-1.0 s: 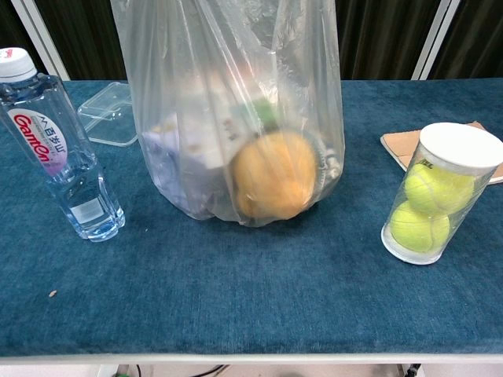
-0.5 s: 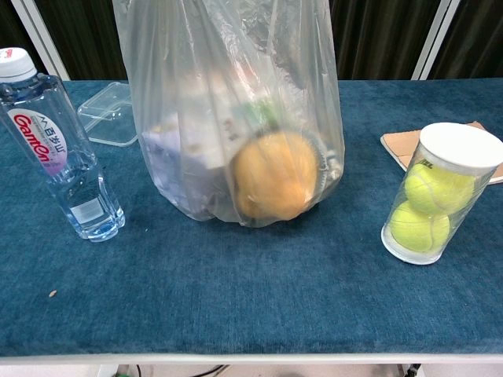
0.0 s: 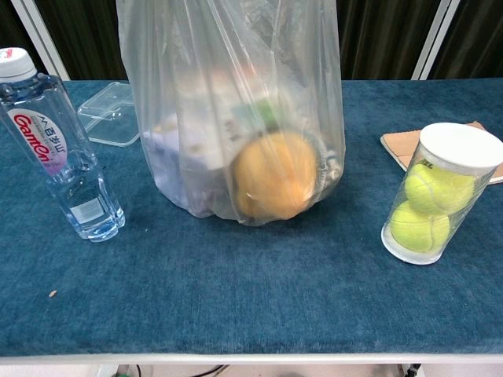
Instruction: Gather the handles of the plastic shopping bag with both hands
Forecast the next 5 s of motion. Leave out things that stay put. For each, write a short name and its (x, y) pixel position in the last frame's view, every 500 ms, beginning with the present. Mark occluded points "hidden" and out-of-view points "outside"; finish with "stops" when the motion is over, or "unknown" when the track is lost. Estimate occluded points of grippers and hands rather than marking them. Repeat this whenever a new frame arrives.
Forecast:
filled translucent plastic shopping bag: (237, 105) (238, 105) (235, 106) (230, 107) (223, 103) (230, 106) (230, 108) (231, 108) (238, 106) (246, 103) (234, 113)

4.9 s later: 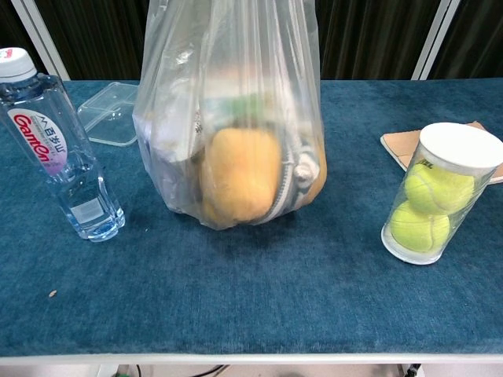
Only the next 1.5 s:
filled translucent plastic shopping bag: (231, 114) (241, 106) (229, 97) (229, 97)

